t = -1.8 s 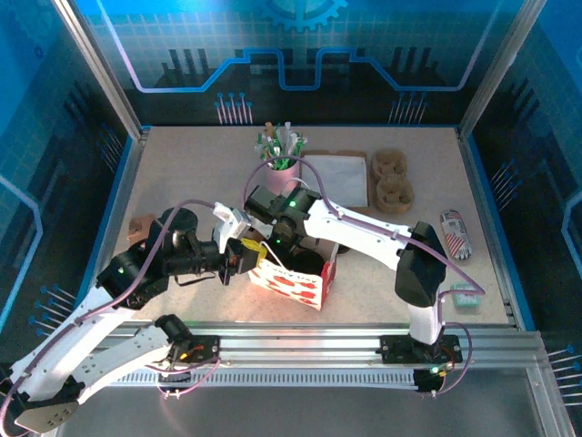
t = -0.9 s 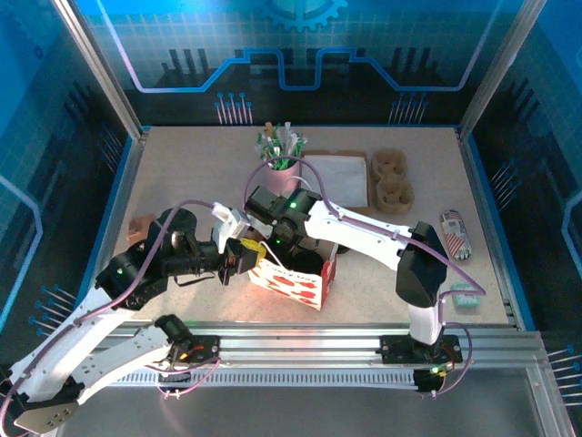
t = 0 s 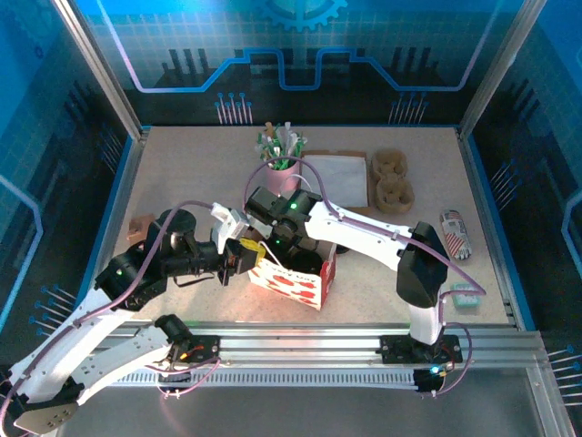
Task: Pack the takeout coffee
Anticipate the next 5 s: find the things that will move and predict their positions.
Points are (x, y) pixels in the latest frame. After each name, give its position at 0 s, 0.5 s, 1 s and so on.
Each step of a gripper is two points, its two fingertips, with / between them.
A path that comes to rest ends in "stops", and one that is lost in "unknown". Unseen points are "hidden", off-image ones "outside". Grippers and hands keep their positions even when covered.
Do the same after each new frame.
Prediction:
robot's right gripper: (269, 263)/(284, 246) (268, 263)/(284, 245) (267, 264)/(285, 243) (269, 264)/(289, 241) (268, 266)/(290, 240) (269, 266)/(291, 240) (270, 266)/(292, 240) (271, 265)/(293, 240) stops

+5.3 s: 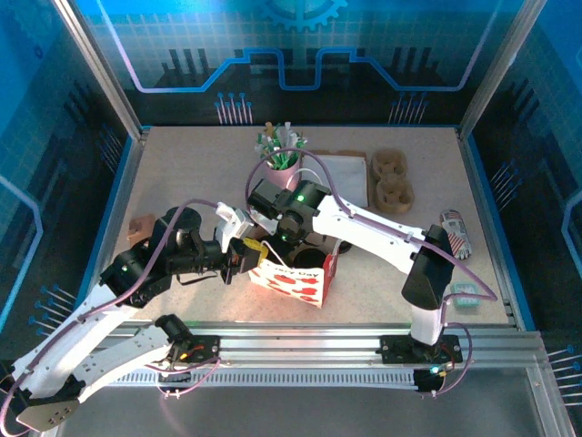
robot's right gripper: (271, 263)/(293, 236) (270, 262)/(293, 235) (270, 260)/(293, 233) (270, 261)/(292, 233) (269, 260)/(291, 231) (270, 257)/(292, 227) (272, 250)/(295, 219) (274, 248)/(296, 216) (273, 239)/(297, 207) (272, 225)/(299, 192) (288, 211)/(318, 178)

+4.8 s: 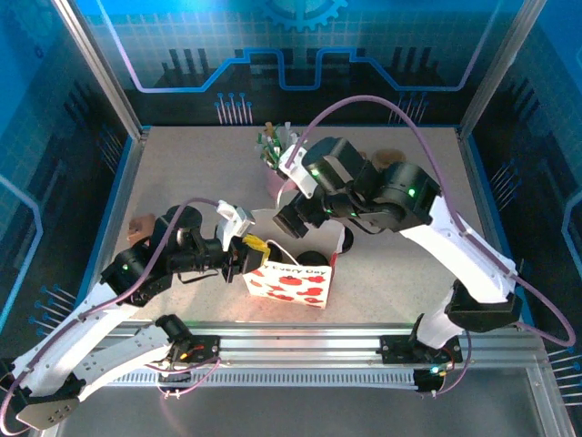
robot's left gripper: (266, 247)/(270, 252) (261, 239)/(272, 256) (246, 218)/(263, 245) (231, 176)/(263, 195) (217, 141)/(243, 136) (251, 129)/(268, 124) (269, 136)/(284, 135) (268, 140)/(278, 140) (274, 147)/(277, 147) (274, 139)/(274, 139) (273, 137)/(274, 137)
robot's right gripper: (282, 214)/(311, 180) (304, 203)/(337, 174) (326, 189)/(363, 171) (347, 166)/(381, 161) (335, 156)/(363, 155) (332, 159)/(359, 158) (332, 160)/(360, 160) (332, 162)/(360, 161) (332, 162)/(360, 161) (331, 162)/(359, 161) (327, 165)/(356, 162)

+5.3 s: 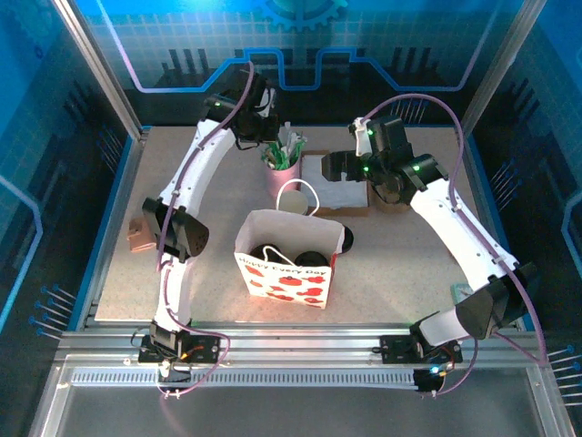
green wrapped straw: (277, 158) (278, 155) (278, 154) (278, 154) (277, 143) (273, 126) (263, 111) (255, 114) (252, 154) (254, 186) (258, 211)
white wrapped straw: (277, 155) (277, 152) (277, 151) (277, 151) (276, 139) (269, 121) (257, 105) (246, 104) (246, 144) (248, 176) (251, 201)
robot's left gripper: (272, 135)/(272, 135) (267, 122)/(267, 122) (269, 123)/(269, 123) (269, 125)/(270, 125) (261, 117)/(262, 117) (253, 103)/(254, 103) (236, 95)/(236, 95) (218, 98)/(219, 98) (195, 140)/(195, 140) (200, 190)/(200, 190) (211, 209)/(211, 210)

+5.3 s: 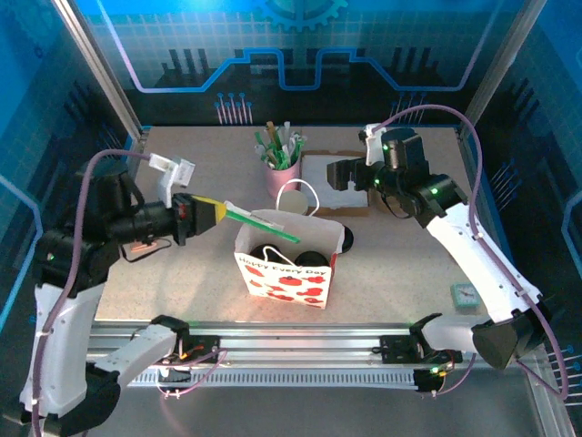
green wrapped straw: (261, 227) (276, 239) (283, 250) (286, 261) hidden hidden hidden hidden hidden hidden hidden
white wrapped straw: (254, 217) (270, 233) (278, 246) (280, 257) stops
robot's left gripper: (225, 208)/(225, 208) (252, 214)/(253, 214) (269, 224)/(270, 225) (277, 230)/(281, 233) (266, 212)/(284, 225) (228, 178)/(262, 196) (207, 179)/(244, 187) (199, 185)/(236, 190) stops
robot's right gripper: (332, 168)/(365, 162) (331, 170)/(364, 164) (331, 173)/(364, 166) (331, 174)/(364, 168) (333, 176)/(366, 170) (335, 179)/(368, 177) (330, 185)/(361, 186) (326, 188)/(353, 189) (331, 193)/(346, 193) (337, 192)/(338, 192) (341, 180)/(341, 180)

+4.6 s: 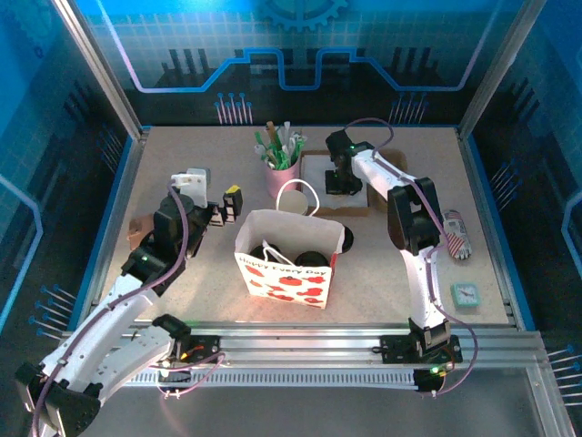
white paper napkin: (335, 181) (335, 168) (344, 143) (318, 172) (295, 200) (283, 224) (286, 231) (283, 237) (283, 243) (287, 244) (291, 242)
robot's right gripper: (337, 192)/(338, 192) (342, 174)/(343, 174) (357, 155)/(358, 155) (360, 153)/(361, 153) (308, 216)/(308, 216) (299, 232)/(299, 232) (301, 241)/(304, 239) (300, 225)/(306, 220) (283, 225)/(284, 223) (286, 232)/(291, 228) (349, 165)/(368, 161)

